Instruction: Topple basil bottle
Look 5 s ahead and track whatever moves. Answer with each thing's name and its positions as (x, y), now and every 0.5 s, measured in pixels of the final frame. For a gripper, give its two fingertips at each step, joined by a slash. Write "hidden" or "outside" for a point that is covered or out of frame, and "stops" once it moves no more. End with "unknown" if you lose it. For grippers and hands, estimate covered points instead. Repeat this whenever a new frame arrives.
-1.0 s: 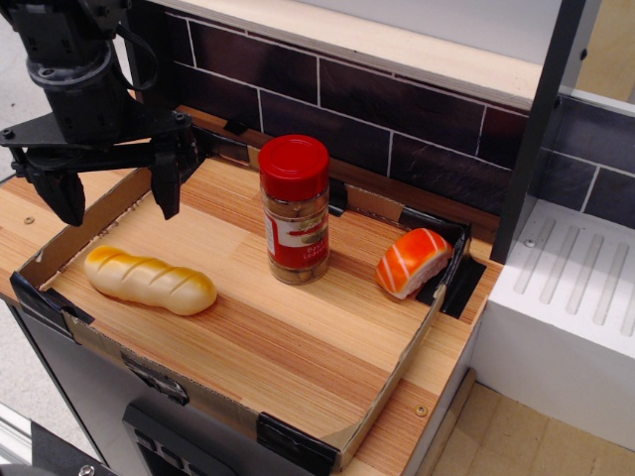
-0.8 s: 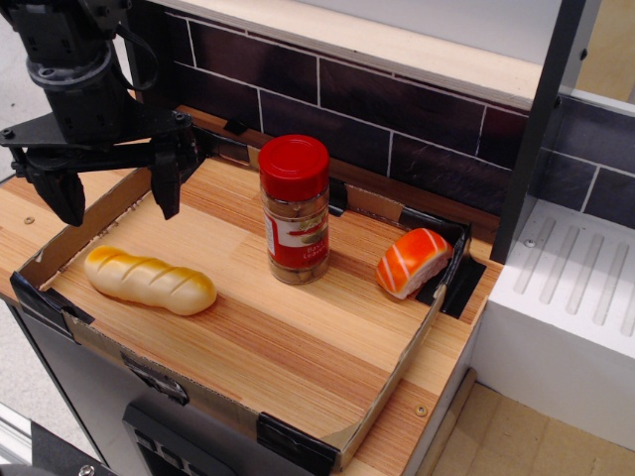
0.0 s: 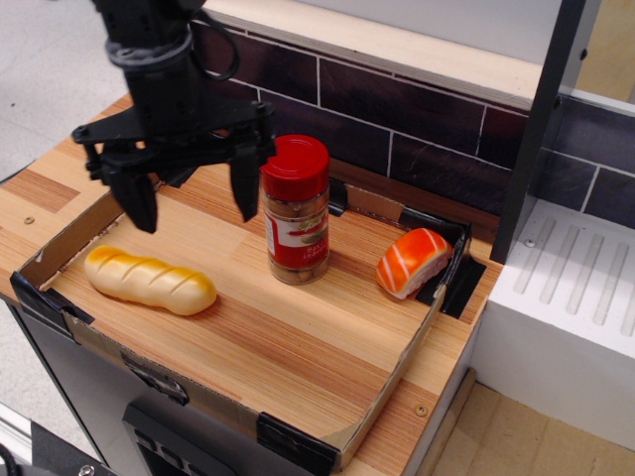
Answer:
basil bottle with red cap: (296, 211) (296, 211) (296, 211) (296, 208) (295, 207) (291, 213) (276, 223) (295, 245) (303, 255) (309, 252) (313, 254)
black robot gripper: (148, 231)/(249, 219) (233, 226)/(335, 213) (269, 208)/(361, 191) (263, 194)/(351, 175) (253, 188)/(337, 169) (250, 193)/(332, 172) (229, 190)/(313, 170) (243, 202)/(323, 182) (243, 218)/(314, 192) (244, 231)/(310, 201) (250, 246)/(313, 212)

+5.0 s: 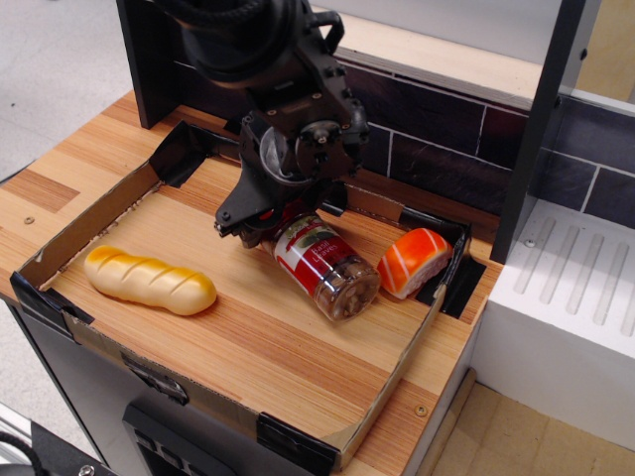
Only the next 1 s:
black robot gripper: (250, 246)/(313, 212) (248, 249)/(310, 214) (240, 228)/(300, 195)

